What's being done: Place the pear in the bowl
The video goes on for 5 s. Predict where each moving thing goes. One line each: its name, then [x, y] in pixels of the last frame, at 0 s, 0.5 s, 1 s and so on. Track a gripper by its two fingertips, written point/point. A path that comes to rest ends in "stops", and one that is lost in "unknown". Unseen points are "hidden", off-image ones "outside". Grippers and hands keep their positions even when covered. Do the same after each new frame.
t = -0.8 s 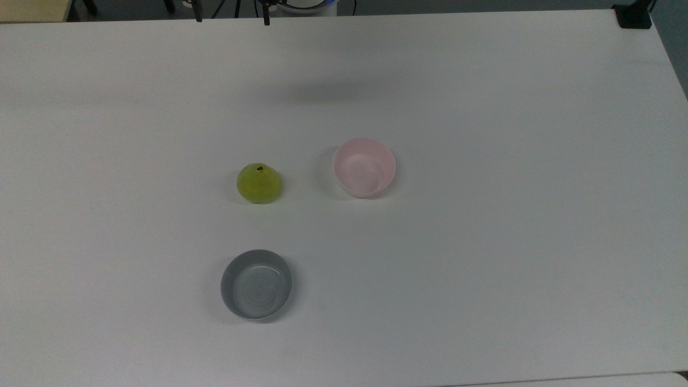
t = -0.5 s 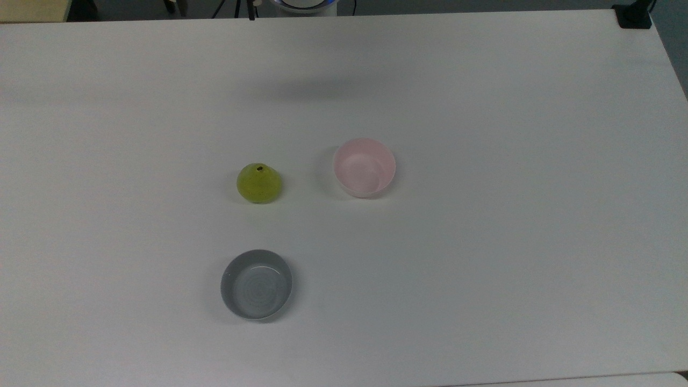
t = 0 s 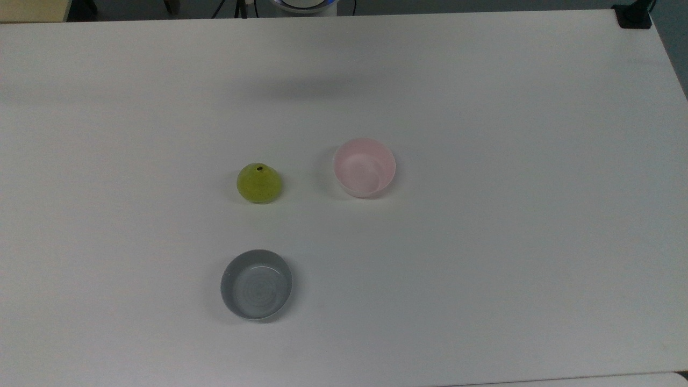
green pear: [259, 184] [259, 184] [259, 184] [259, 184] [259, 183] [257, 183] [256, 183] [242, 153] [236, 122] [292, 109] [350, 107]
black two-finger gripper: [176, 14]/[244, 17] [180, 52]/[248, 55] [206, 110]/[268, 111] [227, 156]/[283, 155] [231, 176]/[284, 175] [233, 184]/[280, 182] [233, 184]/[278, 183] [217, 154]/[267, 155] [208, 124]/[264, 126] [265, 112]/[320, 112] [325, 112]/[377, 109]

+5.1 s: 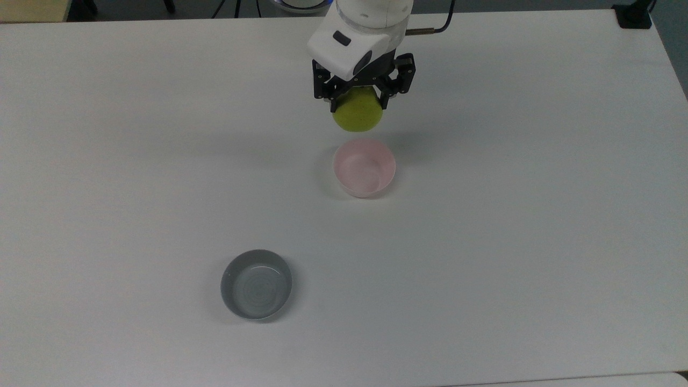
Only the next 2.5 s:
green pear: [357, 106] [364, 145] [366, 158] [365, 164] [364, 171] [364, 171]
black two-finger gripper: [332, 112]/[384, 109] [343, 150]/[387, 145] [345, 161]/[389, 156] [343, 166]/[388, 161] [338, 165]/[389, 159] [328, 154]/[382, 149]

